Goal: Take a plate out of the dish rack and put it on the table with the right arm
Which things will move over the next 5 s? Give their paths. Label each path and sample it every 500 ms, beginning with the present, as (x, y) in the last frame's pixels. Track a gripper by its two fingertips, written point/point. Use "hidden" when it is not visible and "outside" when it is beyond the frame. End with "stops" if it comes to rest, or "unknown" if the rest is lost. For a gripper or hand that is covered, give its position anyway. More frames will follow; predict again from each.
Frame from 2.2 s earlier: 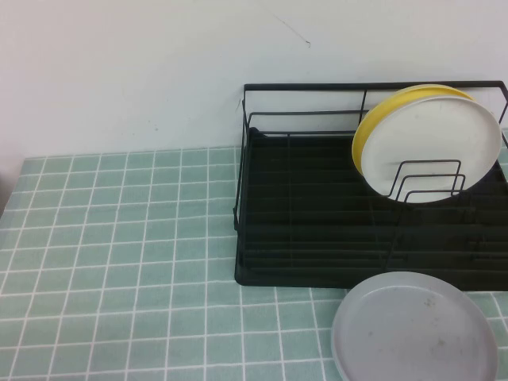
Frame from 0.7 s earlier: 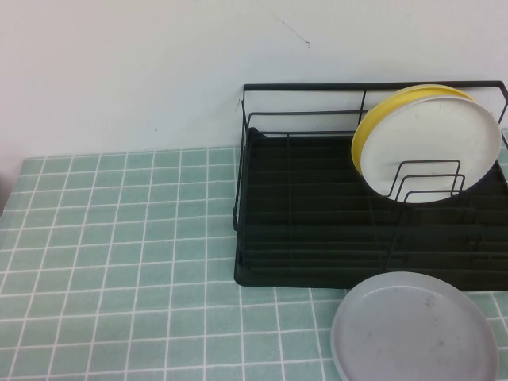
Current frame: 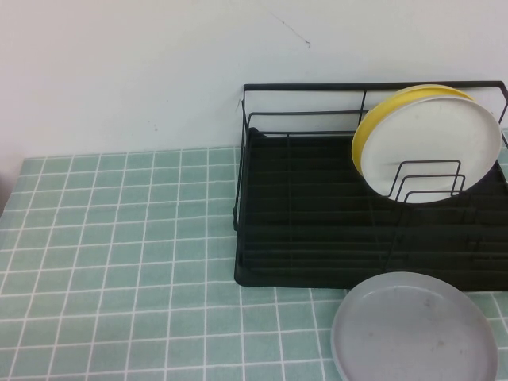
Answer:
white plate: (431, 149) (431, 149) (431, 149) (431, 149) (431, 149) (431, 148) (431, 147) (430, 146) (446, 90) (460, 94) (469, 236)
robot's right gripper: outside outside (468, 107)/(480, 88) (466, 113)/(476, 93) (463, 113)/(473, 93) (458, 119)/(466, 100) (463, 112)/(469, 99) (471, 102)/(473, 99) outside outside outside

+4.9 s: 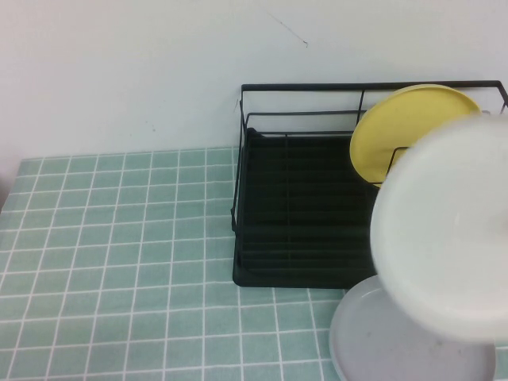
white plate: (473, 229) (451, 266) (429, 303) (420, 320) (421, 324) (422, 327) (421, 330) (418, 333) (415, 336) stops
robot's right gripper: outside outside (506, 311)/outside outside outside (498, 329)/(500, 329) (488, 333)/outside outside outside outside outside

